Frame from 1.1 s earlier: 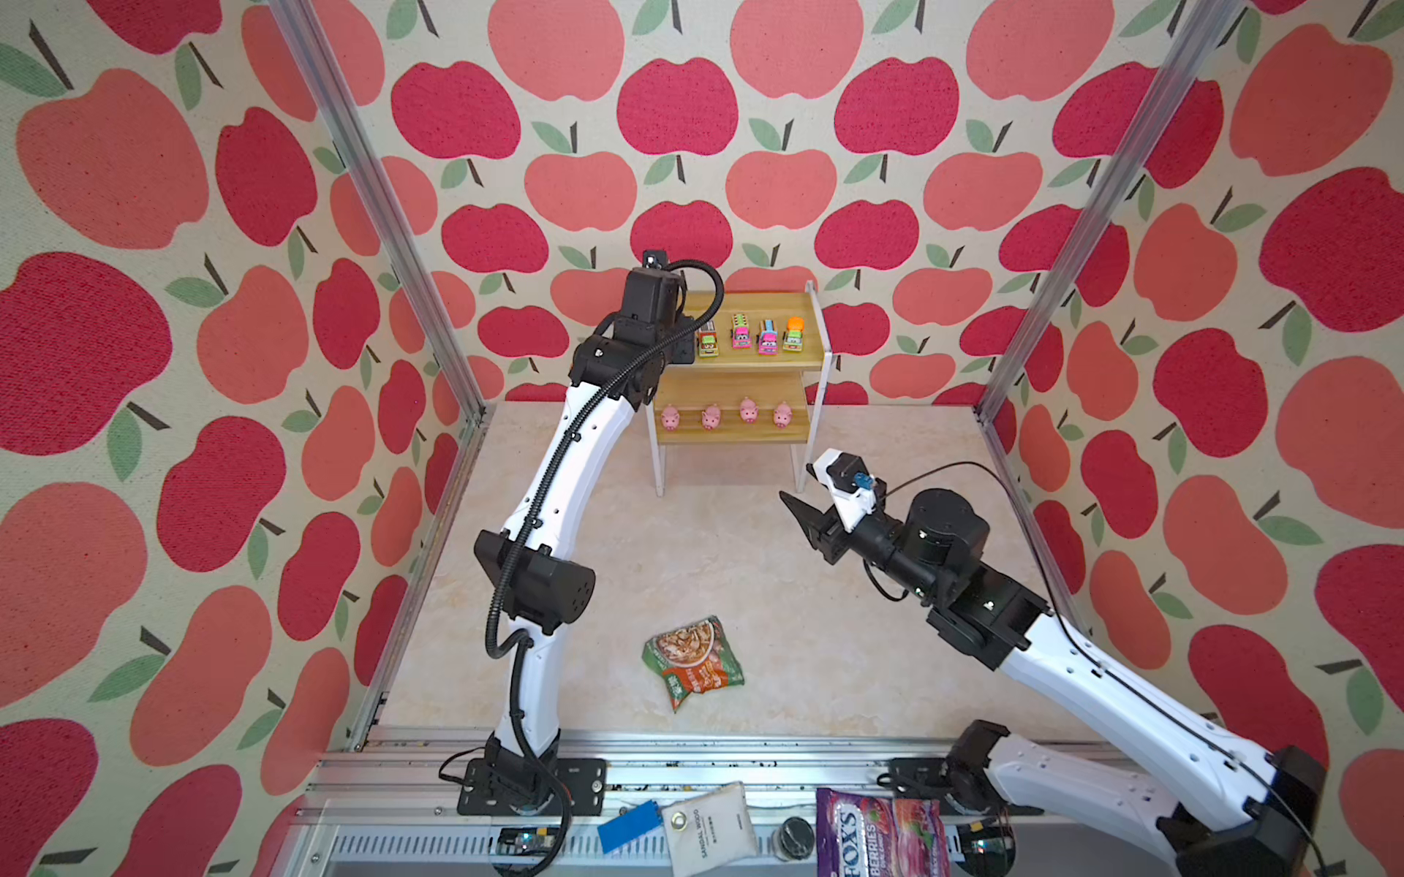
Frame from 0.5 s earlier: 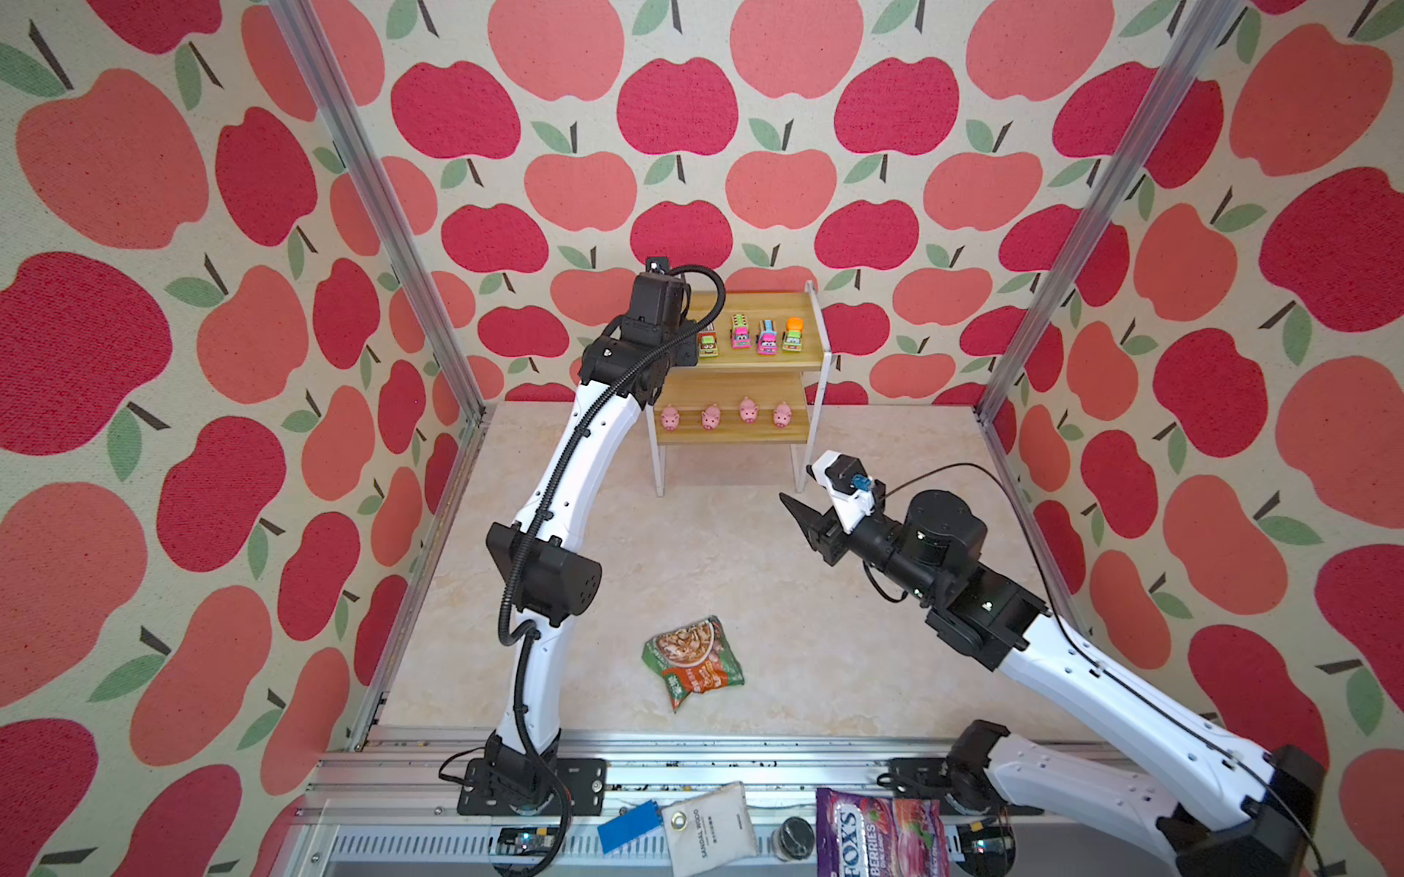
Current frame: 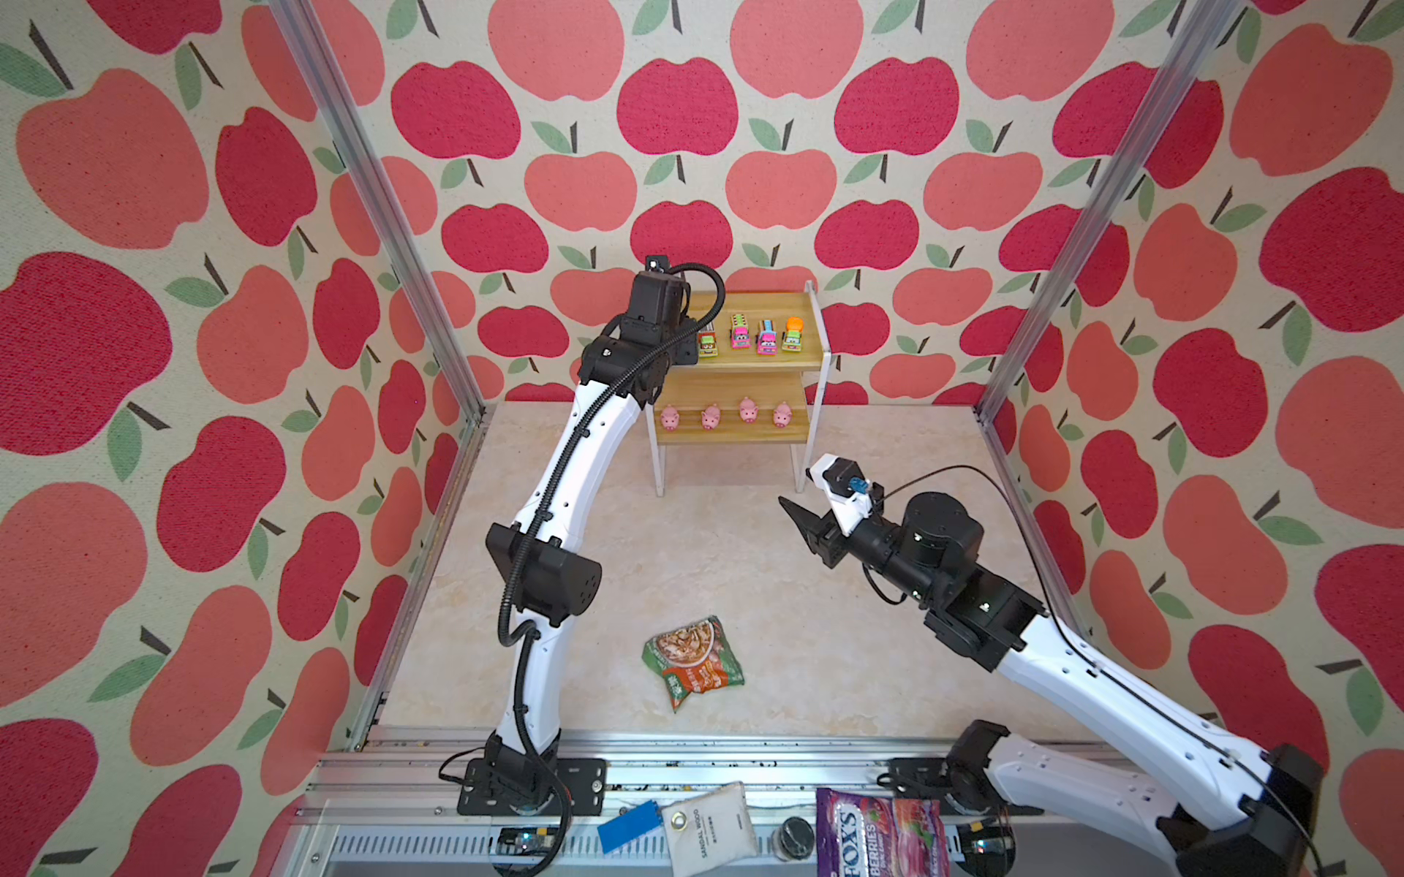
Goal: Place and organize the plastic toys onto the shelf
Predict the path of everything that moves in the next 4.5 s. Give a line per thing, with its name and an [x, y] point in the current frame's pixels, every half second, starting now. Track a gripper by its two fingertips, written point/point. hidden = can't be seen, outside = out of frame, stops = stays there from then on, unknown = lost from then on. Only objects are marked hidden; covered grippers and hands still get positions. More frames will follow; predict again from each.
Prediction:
robot's left gripper: [661, 330]/[682, 330] [653, 321]/[693, 318] [605, 307]/[668, 296] [487, 462]/[549, 441] [499, 546]/[555, 528] [510, 537]/[563, 526] stops
robot's right gripper: [781, 499]/[806, 473] [781, 498]/[807, 473] [802, 484]/[855, 452] [893, 505]/[957, 498] [899, 543]/[958, 543] [905, 522]/[960, 523] [897, 520]/[950, 519] stops

